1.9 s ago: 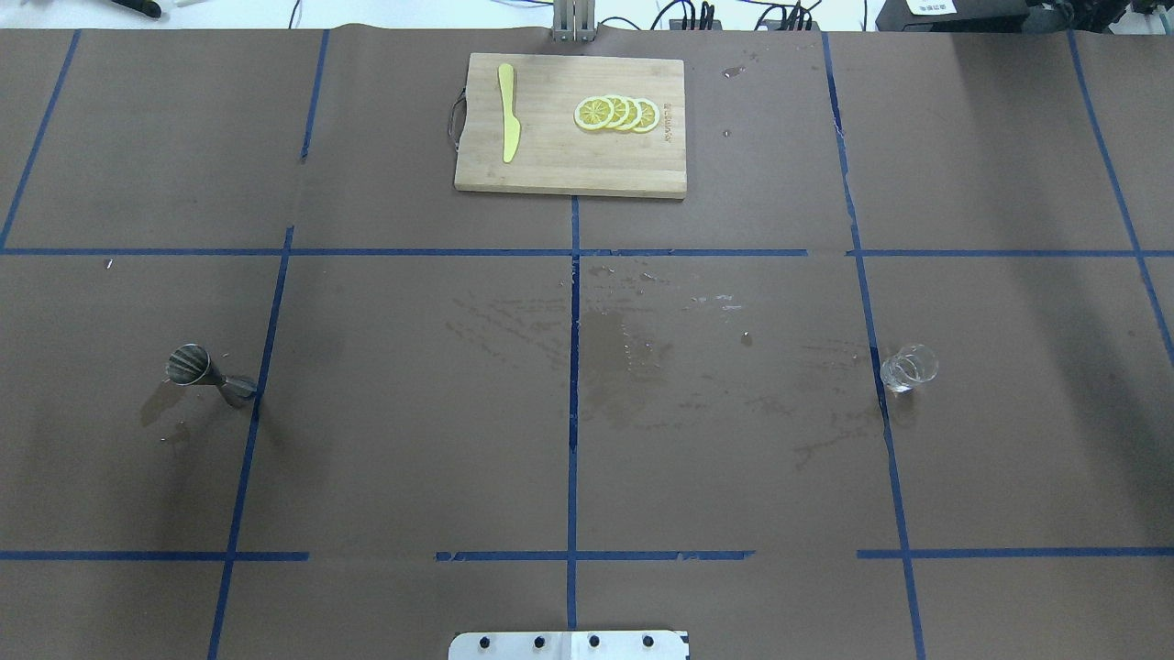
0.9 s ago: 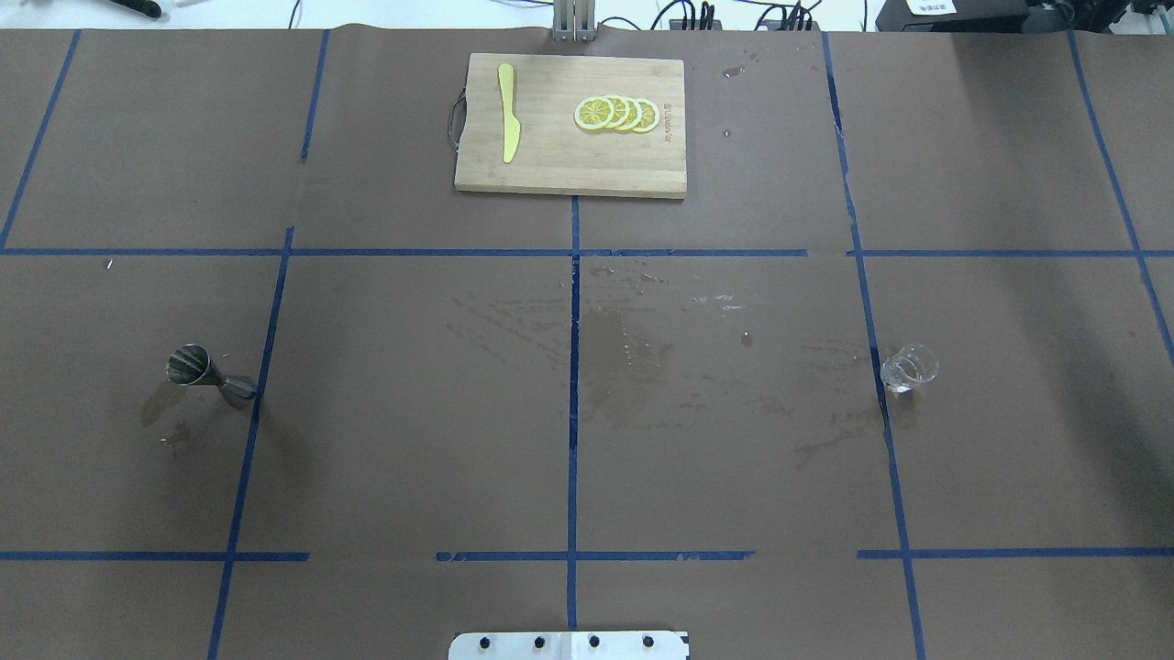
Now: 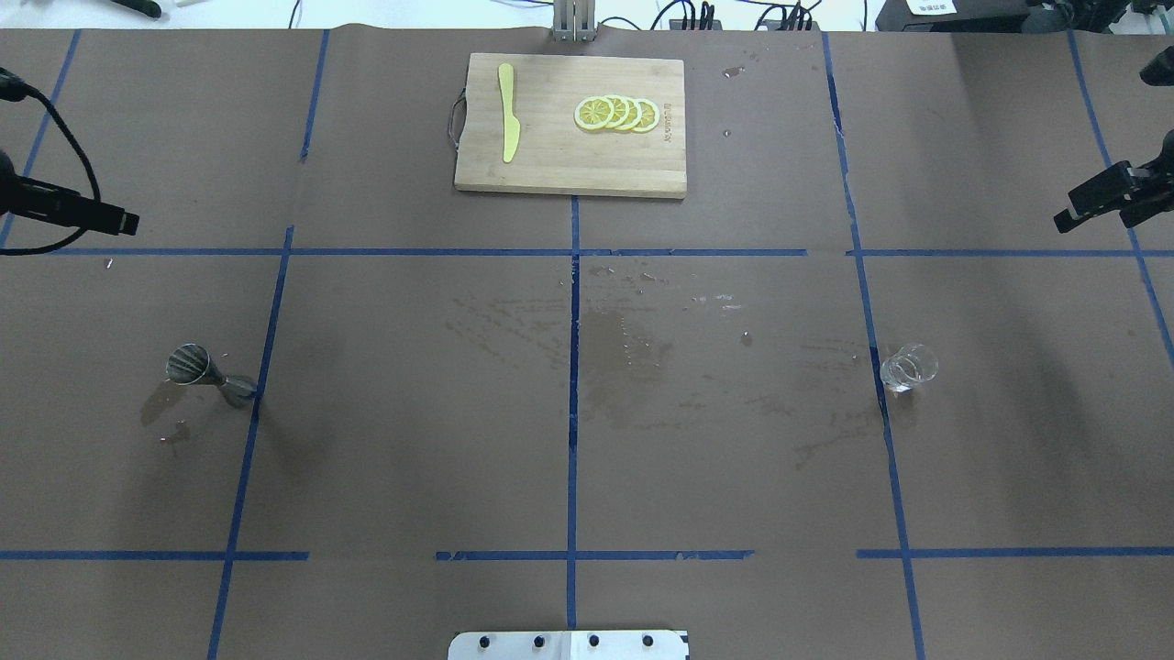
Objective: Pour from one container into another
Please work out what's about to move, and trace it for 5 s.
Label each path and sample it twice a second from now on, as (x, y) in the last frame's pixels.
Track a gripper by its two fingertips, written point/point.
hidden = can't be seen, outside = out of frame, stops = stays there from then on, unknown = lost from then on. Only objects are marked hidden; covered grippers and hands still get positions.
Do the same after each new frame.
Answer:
robot's left gripper: (89, 203)/(161, 221) (161, 229)/(237, 227) (172, 290)/(251, 281) (166, 345)/(246, 337) (174, 395)/(252, 392) (175, 419)/(250, 416) (177, 424)/(249, 422) (181, 411)/(251, 407) (175, 378)/(243, 373) (184, 371)/(246, 366) (195, 367)/(241, 363)
robot's right gripper: (1055, 224)/(1116, 219) (1044, 214)/(1104, 208) (1037, 200)/(1097, 193) (1031, 191)/(1091, 183) stops

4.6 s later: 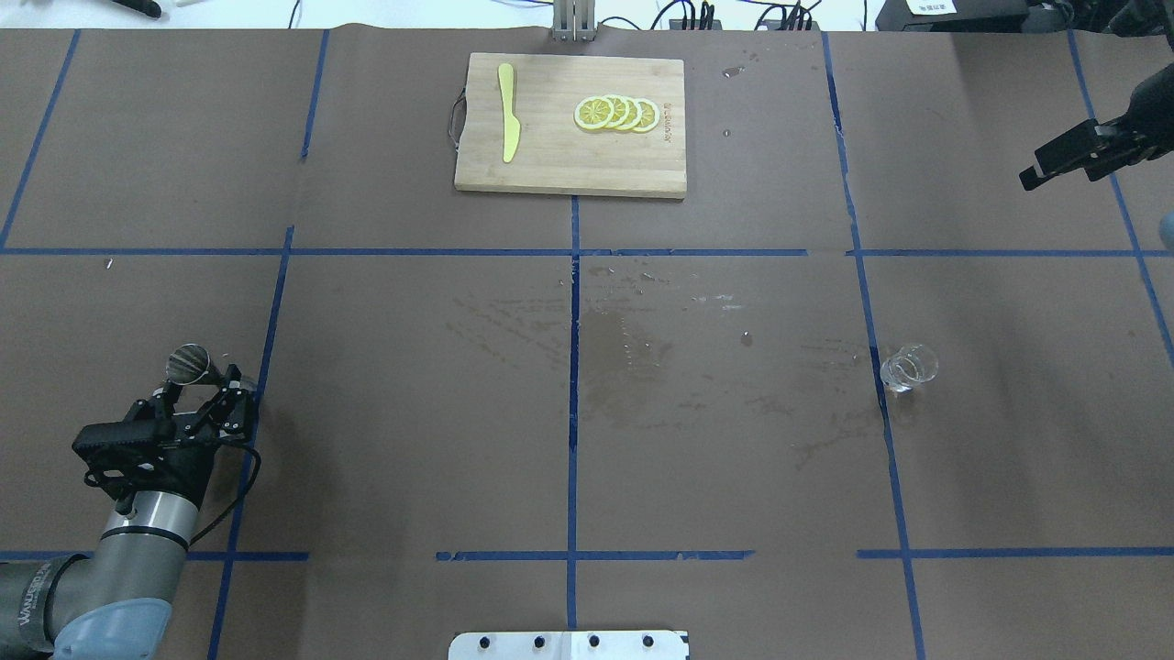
steel jigger: (211, 376) (212, 370) (214, 364) (218, 358) (254, 350) (276, 347) (284, 345) (292, 344) stops
robot's left gripper: (187, 370)/(245, 365) (201, 366)/(237, 363) (222, 359)/(238, 357) (235, 348)/(251, 348) (275, 341)/(292, 341) (293, 338)/(309, 339) (304, 337)/(320, 338) (309, 336)/(325, 337) stops
robot's right gripper: (1026, 184)/(1087, 175) (1027, 183)/(1087, 175) (1026, 183)/(1086, 174) (1014, 171)/(1076, 162) (912, 210)/(978, 209) (890, 312)/(952, 311) (910, 356)/(979, 352) (888, 385)/(960, 385) (852, 386)/(922, 389) (859, 382)/(928, 386) (864, 364)/(931, 371)

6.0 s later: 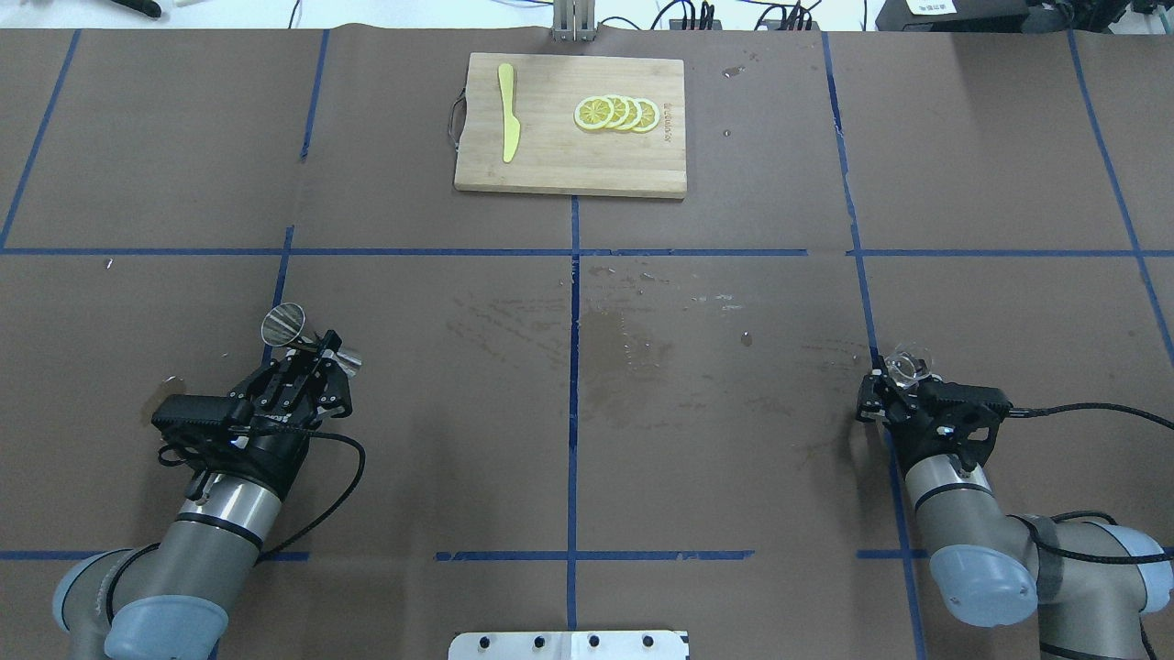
steel jigger: (306, 341) (337, 341) (398, 337) (461, 303) (511, 288) (549, 289) (566, 291) (576, 293) hidden hidden hidden
small clear glass cup: (908, 368) (879, 325) (793, 274) (742, 262) (707, 254) (684, 248) (662, 231) (642, 216) (640, 225) (640, 229) (631, 229)
robot's left gripper: (326, 330)/(341, 331) (353, 330)/(368, 330) (406, 326)/(423, 329) (469, 301)/(485, 306) (528, 275)/(543, 282) (559, 289)/(573, 297) (579, 296)/(592, 305) (588, 296)/(602, 305) stops
robot's right gripper: (880, 359)/(916, 362) (855, 320)/(894, 319) (768, 273)/(809, 267) (704, 260)/(746, 252) (683, 261)/(725, 250) (663, 262)/(707, 245) (643, 245)/(687, 225) (624, 234)/(667, 212) (619, 245)/(658, 220) stops

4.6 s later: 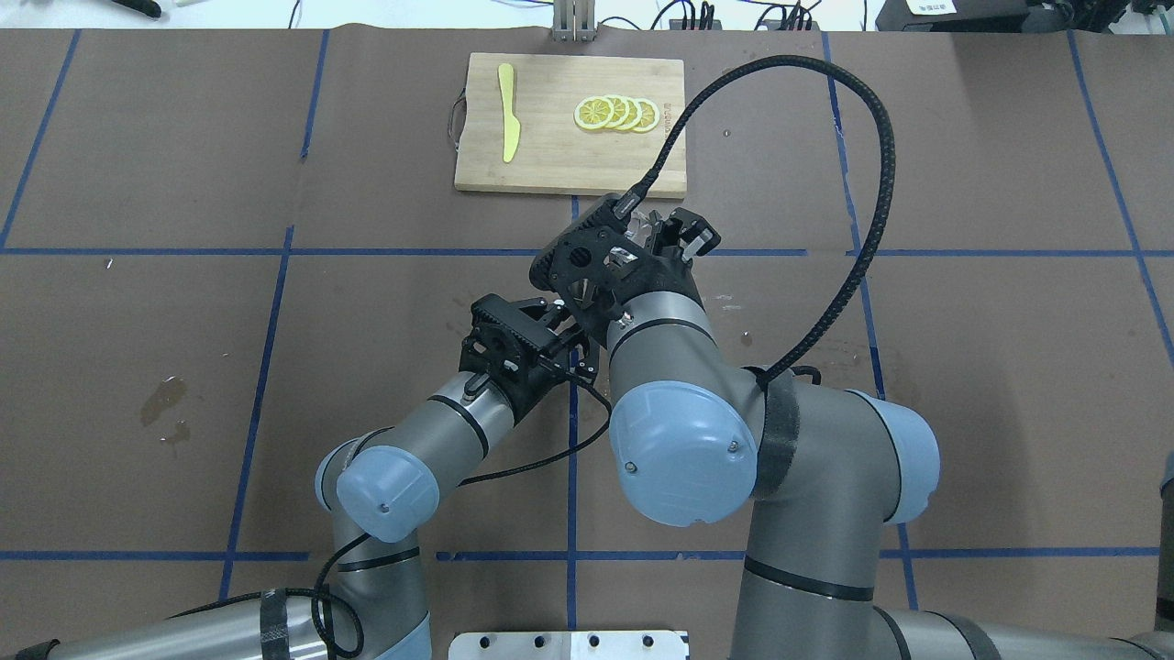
small clear glass cup: (640, 229) (629, 229) (618, 226) (615, 226) (614, 224) (617, 223) (617, 222) (614, 221) (623, 218) (646, 216) (669, 213)
robot's left gripper: (590, 296)/(604, 305) (590, 296)/(604, 305) (591, 295)/(605, 304) (592, 295)/(606, 304) (594, 293)/(607, 303) (595, 293)/(608, 302) (596, 292)/(610, 302) (597, 292)/(611, 301) (597, 292)/(611, 301) (595, 284)/(609, 293) (575, 252)/(590, 261)
robot's right gripper: (621, 249)/(656, 219) (626, 252)/(657, 218) (621, 248)/(649, 213) (623, 244)/(646, 206) (629, 240)/(646, 200) (636, 237)/(648, 195) (635, 236)/(646, 193) (628, 234)/(638, 191) (624, 234)/(634, 191) (619, 229)/(636, 187) (636, 225)/(674, 195)

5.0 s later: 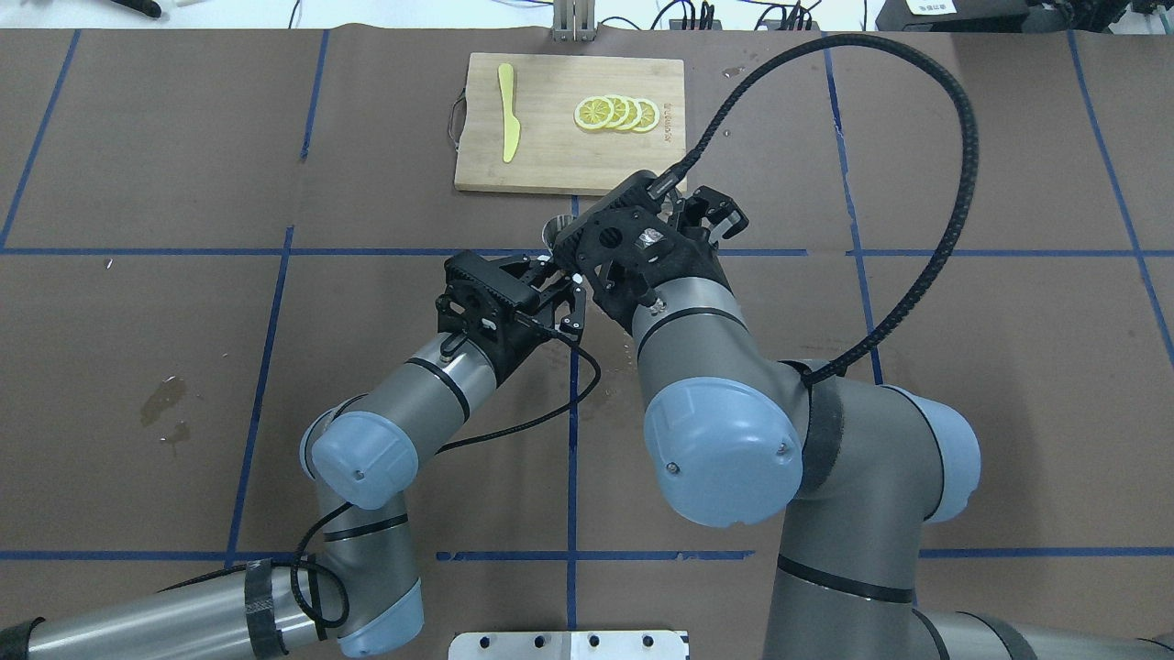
steel jigger: (561, 246) (468, 240) (320, 245) (181, 286) (155, 338) (161, 363) (165, 373) (163, 379) stops
small clear glass cup: (670, 213) hidden (783, 233) (841, 246) (852, 252) (852, 253) (851, 253) (849, 253) (840, 271) (823, 304) (827, 348)
robot's left gripper: (574, 251)/(588, 260) (488, 241)/(504, 249) (331, 235)/(348, 241) (189, 283)/(206, 285) (174, 327)/(190, 329) (187, 357)/(202, 359) (186, 362)/(201, 364) (183, 368)/(200, 370) (168, 375)/(217, 383) (141, 406)/(202, 421) (88, 463)/(145, 485)
robot's right gripper: (637, 225)/(675, 196) (683, 219)/(730, 211) (767, 230)/(811, 235) (826, 247)/(869, 258) (831, 252)/(873, 264) (830, 254)/(872, 266) (828, 255)/(870, 267) (827, 255)/(869, 267) (823, 260)/(864, 272) (797, 297)/(837, 311) (805, 334)/(843, 348)

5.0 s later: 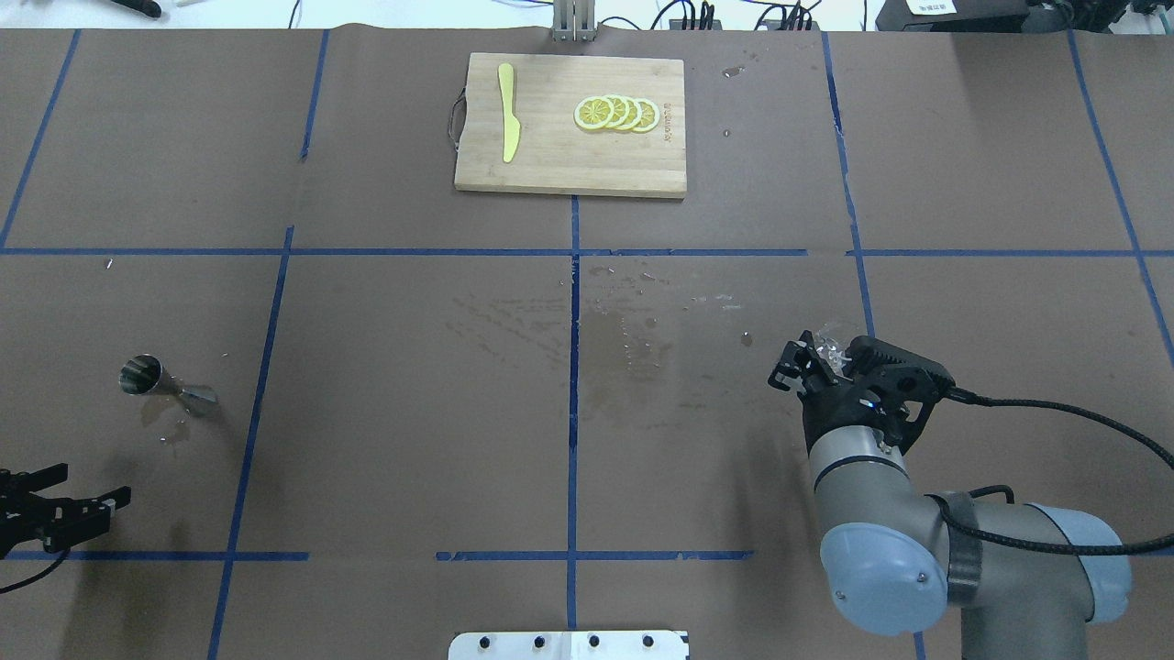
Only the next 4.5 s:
small clear glass cup: (827, 350) (868, 368) (903, 384) (919, 396) (909, 404) (905, 405) stops
robot's left gripper: (84, 464)/(142, 486) (14, 461)/(71, 493) outside/(13, 448) outside/(34, 434) outside/(37, 432) outside/(35, 429) outside/(33, 424) outside/(35, 422) outside/(31, 427) outside
robot's right gripper: (806, 336)/(844, 350) (839, 360)/(874, 376) (886, 363)/(922, 378) (893, 383)/(930, 395) (881, 392)/(918, 403) (871, 392)/(926, 406) (843, 418)/(915, 433) (877, 463)/(957, 466) (915, 445)/(998, 430) (1025, 366)/(1105, 334)

